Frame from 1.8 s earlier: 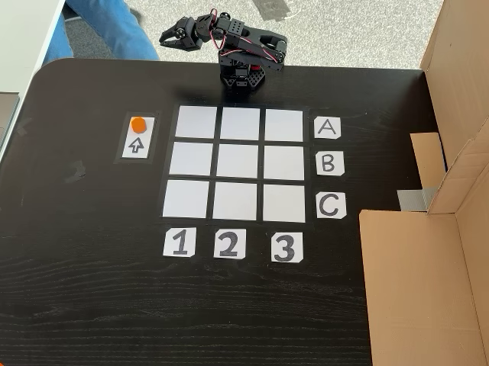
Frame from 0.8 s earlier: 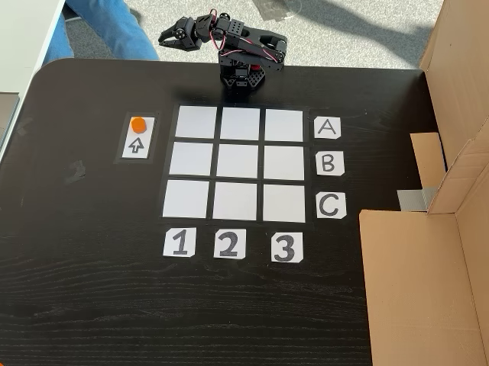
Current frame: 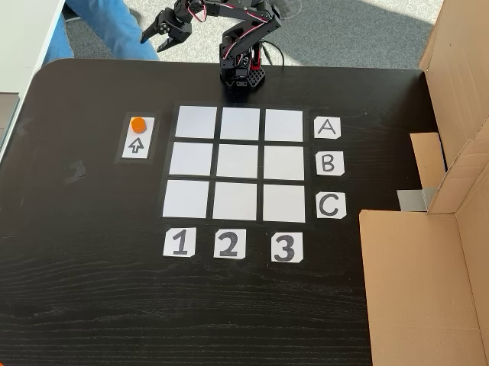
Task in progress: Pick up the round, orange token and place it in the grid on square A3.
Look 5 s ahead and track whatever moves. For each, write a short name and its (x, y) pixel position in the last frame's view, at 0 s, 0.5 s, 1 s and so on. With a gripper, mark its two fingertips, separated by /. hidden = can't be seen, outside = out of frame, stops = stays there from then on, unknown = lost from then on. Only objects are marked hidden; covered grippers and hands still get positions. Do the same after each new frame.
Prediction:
round orange token: (138, 125) (138, 125) (138, 125) (138, 125) (138, 125) (138, 125) (138, 125) (136, 123) (137, 117) (160, 110) (209, 109)
gripper: (156, 53)/(156, 42) (148, 55)/(141, 37) (148, 71)/(130, 53) (146, 85)/(123, 70) (143, 101)/(119, 89) (147, 114)/(123, 104) (151, 119)/(126, 111) (148, 122)/(139, 119) (143, 114)/(133, 111) (160, 105)/(149, 104) (215, 108)/(207, 112)

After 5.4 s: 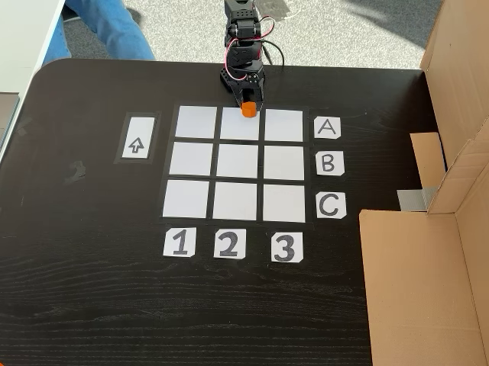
round orange token: (249, 109) (271, 112) (289, 117) (285, 119) stops
gripper: (248, 104)/(245, 110) (271, 104)/(272, 112) (284, 111)/(285, 119) (279, 112)/(280, 120) (276, 113)/(277, 135) (277, 115)/(271, 139) (206, 90)/(173, 76) (140, 9)/(138, 2) (150, 14)/(150, 13) (152, 30)/(152, 29) (157, 38)/(157, 37)

